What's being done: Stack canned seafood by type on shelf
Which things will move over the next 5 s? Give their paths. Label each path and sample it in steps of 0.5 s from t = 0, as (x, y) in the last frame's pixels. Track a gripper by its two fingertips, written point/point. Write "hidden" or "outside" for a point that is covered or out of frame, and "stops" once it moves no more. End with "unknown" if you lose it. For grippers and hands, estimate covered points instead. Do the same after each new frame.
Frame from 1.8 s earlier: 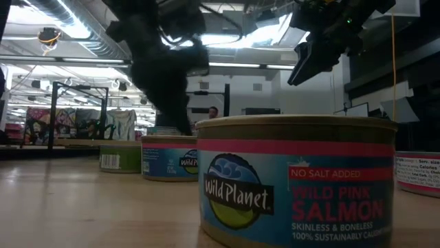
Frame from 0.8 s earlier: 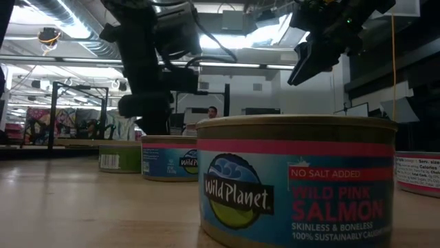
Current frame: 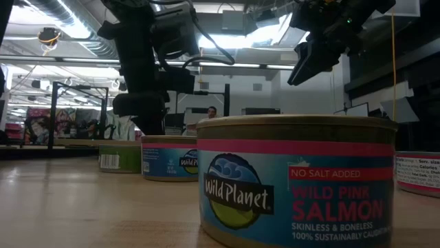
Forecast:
pink-labeled seafood can: hidden hidden hidden hidden (161, 144) (156, 129) (144, 116) (125, 108) (119, 115) (126, 126) (134, 132)
robot's left gripper: (160, 153)/(159, 154) (159, 150)/(159, 150) (159, 149)/(159, 149) (156, 140)/(156, 140) (152, 131)/(152, 131) (155, 117)/(155, 117) (145, 93)/(145, 93) (124, 92)/(124, 92) (124, 101)/(124, 101) (133, 115)/(133, 115) (139, 126)/(139, 126)

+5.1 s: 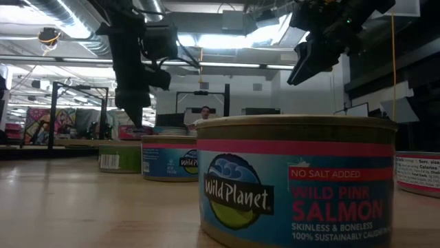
green-labeled seafood can: (125, 157) (125, 157) (125, 157) (125, 157) (125, 157) (125, 157) (125, 157) (131, 157) (137, 155) (137, 154) (125, 154)
robot's left gripper: (139, 127)/(139, 127) (139, 125)/(140, 129) (141, 104)/(142, 107) (141, 85)/(139, 77) (119, 95)/(109, 88) (113, 120)/(101, 119) (122, 130)/(110, 131) (120, 153)/(108, 157) (130, 151)/(125, 154) (130, 152)/(130, 152) (123, 149)/(123, 149)

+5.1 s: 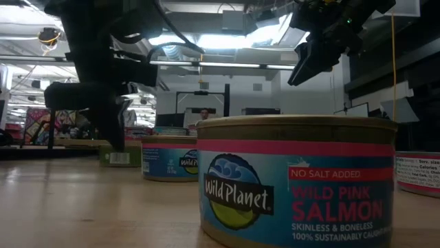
green-labeled seafood can: (122, 154) (118, 147) (110, 133) (102, 118) (89, 110) (86, 118) (85, 126) (91, 130) stops
robot's left gripper: (120, 148)/(120, 148) (116, 133)/(116, 133) (117, 121)/(117, 121) (106, 103)/(106, 103) (83, 93)/(83, 93) (88, 108)/(88, 108) (89, 116)/(89, 116) (97, 119)/(97, 119) (97, 121)/(98, 122) (106, 110)/(108, 113) (156, 92)/(157, 90)

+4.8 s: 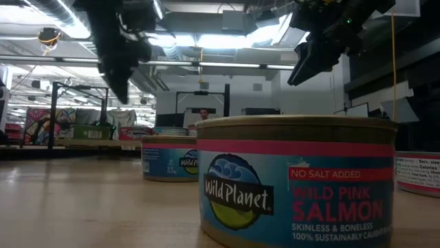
robot's left gripper: (124, 103)/(126, 104) (190, 62)/(191, 59) (194, 68)/(194, 65) (194, 79)/(194, 77) (194, 81)/(194, 79) (195, 80)/(196, 78) (195, 80)/(196, 77) (195, 80)/(196, 77) (195, 80)/(196, 77) (198, 76)/(197, 73) (198, 76)/(197, 74)
robot's right gripper: (294, 84)/(289, 84) (285, 81)/(281, 81) (260, 80)/(259, 80) (248, 83)/(250, 82) (252, 106)/(240, 99) (251, 144)/(238, 134) (245, 155)/(232, 145) (244, 161)/(234, 153) (238, 156)/(238, 155) (229, 146)/(229, 146) (220, 133)/(220, 133)

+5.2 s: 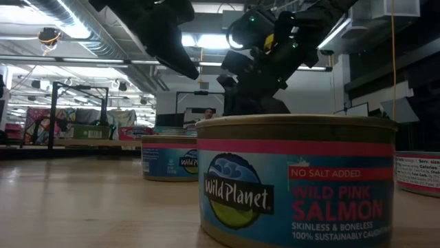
teal-labeled seafood can: hidden hidden hidden hidden (182, 101) (174, 98) (166, 96) (170, 107) (170, 116) (171, 120) (172, 121)
robot's left gripper: (197, 77)/(197, 76) (192, 82)/(189, 83) (178, 89)/(166, 97) (174, 88)/(164, 98) (151, 97)/(138, 107) (139, 100)/(126, 110) (138, 100)/(125, 110) (124, 102)/(111, 111) stops
robot's right gripper: (220, 132)/(220, 132) (219, 132)/(219, 132) (213, 125)/(213, 125) (199, 104)/(199, 104) (193, 93)/(193, 93) (191, 83)/(191, 83) (175, 85)/(175, 85) (180, 101)/(180, 101) (179, 110)/(179, 110) stops

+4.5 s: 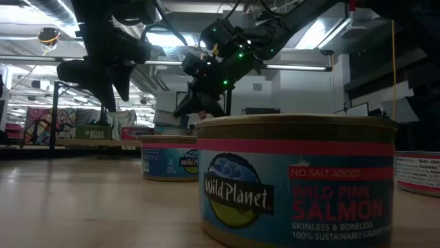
blue Wild Planet can: (176, 158) (176, 158) (176, 158) (176, 158) (176, 158) (176, 158) (177, 158) (178, 158) (182, 157) (190, 156) (193, 155)
robot's left gripper: (126, 101)/(114, 111) (126, 101)/(114, 111) (126, 101)/(114, 111) (126, 101)/(115, 111) (131, 101)/(121, 111) (153, 102)/(144, 104) (189, 66)/(173, 58) (173, 109)/(133, 114) (169, 140)/(146, 152) (177, 144)/(173, 147) (184, 146)/(184, 146)
robot's right gripper: (179, 113)/(179, 113) (180, 113)/(180, 113) (180, 114)/(179, 110) (182, 114)/(181, 108) (180, 111)/(179, 104) (227, 106)/(223, 101) (279, 98)/(273, 96) (285, 104)/(279, 105) (265, 107)/(260, 107) (257, 103)/(253, 103) (249, 97)/(245, 98)

